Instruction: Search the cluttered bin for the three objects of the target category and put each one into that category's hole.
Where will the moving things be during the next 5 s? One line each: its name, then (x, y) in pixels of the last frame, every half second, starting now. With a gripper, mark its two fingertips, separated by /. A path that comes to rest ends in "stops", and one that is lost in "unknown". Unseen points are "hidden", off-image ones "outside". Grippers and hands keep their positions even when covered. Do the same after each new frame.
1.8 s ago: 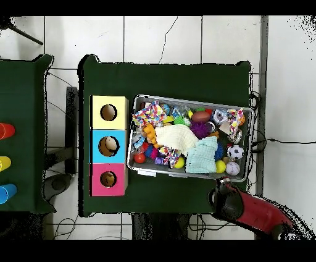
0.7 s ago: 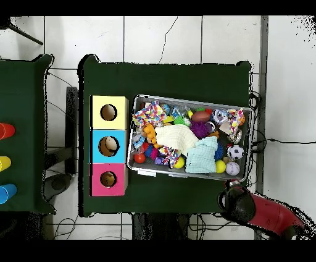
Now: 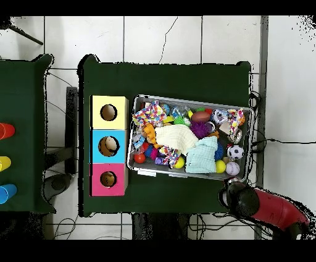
gripper: (233, 182)/(237, 191) (233, 180)/(238, 189) (236, 175)/(240, 184) (238, 160)/(243, 169) (237, 152)/(241, 161) (232, 147)/(237, 156) (222, 147)/(226, 155) (216, 148)/(221, 156) (222, 145)/(227, 153) (223, 145)/(227, 152) (226, 148)/(226, 148)

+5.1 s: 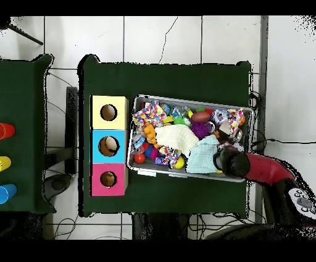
gripper: (226, 149)/(226, 149) (232, 160)/(232, 160) (231, 164)/(231, 164) (226, 163)/(226, 163) (216, 165)/(216, 165) (215, 163)/(219, 170) (220, 164)/(225, 172) (236, 169)/(240, 178) (236, 169)/(240, 178) (217, 166)/(221, 175) (218, 165)/(223, 172)

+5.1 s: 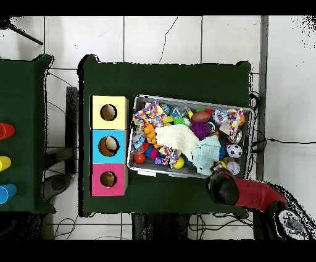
gripper: (220, 166)/(225, 173) (225, 167)/(230, 175) (236, 176)/(239, 184) (228, 178)/(232, 187) (223, 175)/(228, 183) (234, 173)/(239, 180) (238, 173)/(243, 181) (244, 180)/(249, 189) (245, 179)/(250, 188) (235, 170)/(240, 179) (229, 167)/(234, 176)

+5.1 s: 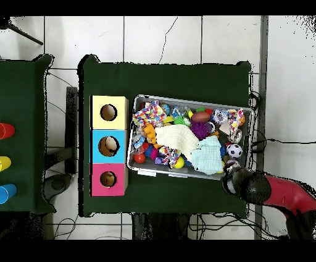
small soccer ball: (235, 151) (235, 149) (233, 147) (231, 146) stops
white baseball: (233, 166) (233, 165) (232, 162) (234, 160) (234, 159) (236, 157) (233, 158) stops
tan wooden block: (228, 160) (228, 159) hidden hidden hidden hidden (232, 169) (232, 169) (232, 169) (232, 169) hidden
gripper: (229, 167)/(233, 175) (226, 162)/(231, 170) (224, 160)/(229, 167) (226, 158)/(231, 164) (226, 158)/(230, 163) (233, 164)/(236, 170) (249, 170)/(249, 170) (252, 169)/(252, 169) (247, 166)/(247, 166) (244, 163)/(244, 163) (235, 156)/(241, 165)

